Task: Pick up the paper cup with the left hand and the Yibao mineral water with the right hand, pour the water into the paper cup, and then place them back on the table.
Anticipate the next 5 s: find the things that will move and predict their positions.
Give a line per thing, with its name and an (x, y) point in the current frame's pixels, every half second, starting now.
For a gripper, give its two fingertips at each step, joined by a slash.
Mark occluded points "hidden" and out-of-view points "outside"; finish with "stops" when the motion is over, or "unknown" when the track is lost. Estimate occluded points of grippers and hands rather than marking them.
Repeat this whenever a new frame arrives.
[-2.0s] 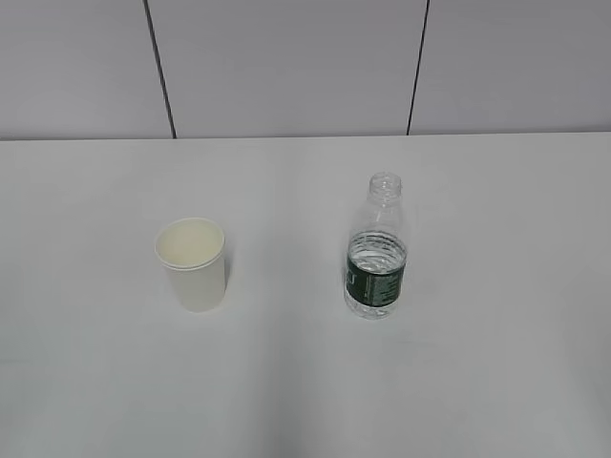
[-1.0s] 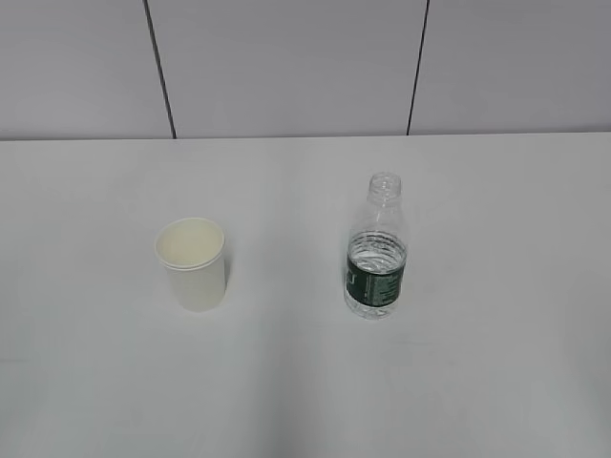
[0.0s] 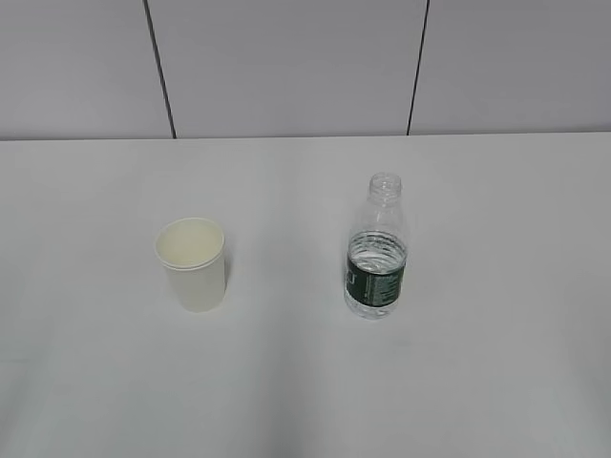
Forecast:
robot's left gripper: outside outside outside outside outside outside outside outside/(23, 242) (24, 240)/(77, 267) (30, 239)/(82, 268) (20, 239)/(72, 267)

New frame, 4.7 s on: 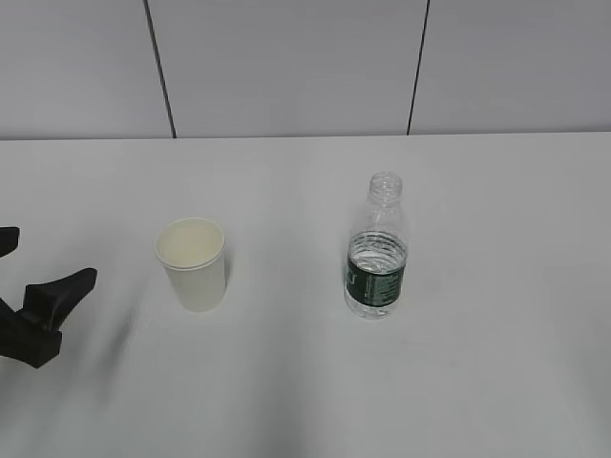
robot's left gripper: (30, 239)/(82, 268) (15, 236)/(66, 263) (34, 242)/(80, 265) (39, 240)/(80, 261) (74, 254)/(98, 281) (92, 269)/(108, 295) (96, 259)/(111, 284) (92, 253)/(114, 274) (115, 269)/(136, 295) (131, 265)/(153, 292) (151, 257)/(173, 286)

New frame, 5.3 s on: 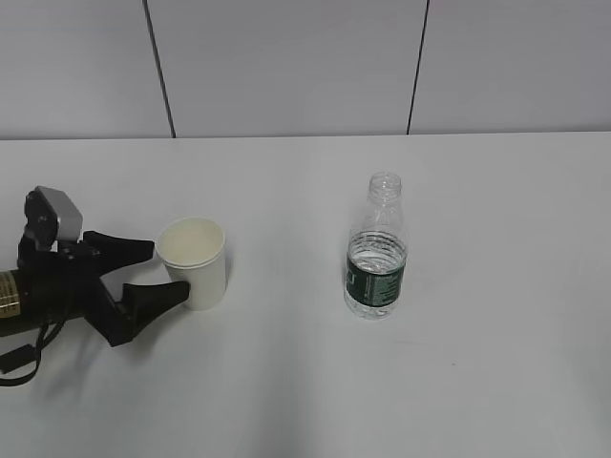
white paper cup: (194, 262) (195, 261) (194, 261) (194, 261) (194, 261) (193, 261) (192, 259) (192, 259) (198, 241) (184, 200) (193, 202)
robot's left gripper: (160, 255)/(182, 284) (176, 260)/(199, 289) (195, 258)/(217, 287) (194, 255)/(218, 282) (194, 255)/(218, 281) (194, 255)/(218, 281) (196, 257)/(215, 278) (197, 257)/(215, 277) (207, 241)/(222, 266) (191, 195)/(208, 218) (204, 204)/(220, 227)

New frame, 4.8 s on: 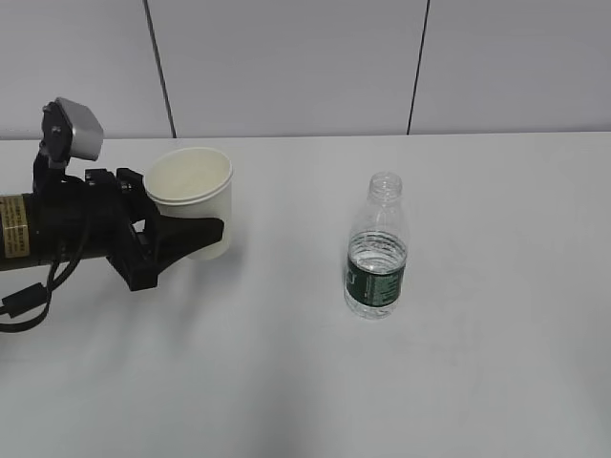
white paper cup: (193, 201) (195, 204) (200, 212) (202, 218) stops
robot's left gripper: (202, 201)/(218, 224) (204, 204)/(220, 227) (211, 210)/(225, 235) (215, 215)/(227, 241) (214, 220)/(226, 246) stops

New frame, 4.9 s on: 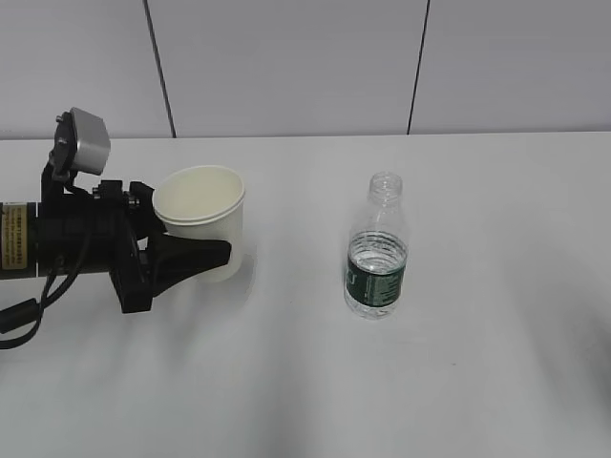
robot's right gripper: outside outside (495, 275)/(549, 243) (421, 281)/(463, 250) (407, 302)/(447, 271) (390, 263)/(429, 232) (372, 261)/(408, 226) (364, 264)/(401, 231) (360, 264)/(397, 231) (359, 262)/(389, 235) (362, 259)/(387, 237)

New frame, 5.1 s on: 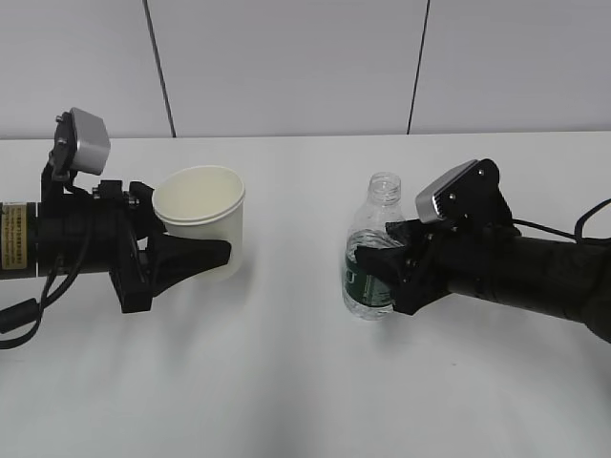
white paper cup: (202, 222) (203, 221) (230, 237) (256, 254) (283, 269) (296, 266) (303, 276) (304, 283) (306, 289) (307, 295) (307, 298)
clear water bottle with green label: (376, 251) (375, 253) (381, 239) (387, 225) (394, 209) (398, 208) (398, 211) (397, 215) (394, 216) (391, 216) (388, 210)
robot's left gripper: (214, 220)/(226, 247) (216, 219)/(227, 246) (248, 245)/(256, 278) (260, 247)/(270, 280) (289, 260)/(300, 296) (305, 261)/(317, 300) (313, 273)/(326, 308) (314, 275)/(326, 311) (317, 290)/(326, 330) stops
robot's right gripper: (362, 259)/(387, 237) (362, 261)/(386, 238) (367, 250)/(390, 225) (372, 229)/(397, 202) (382, 223)/(406, 194) (386, 223)/(409, 191) (385, 228)/(407, 195) (384, 232)/(405, 198) (383, 237)/(403, 201) (382, 246)/(399, 208) (378, 219)/(393, 179)

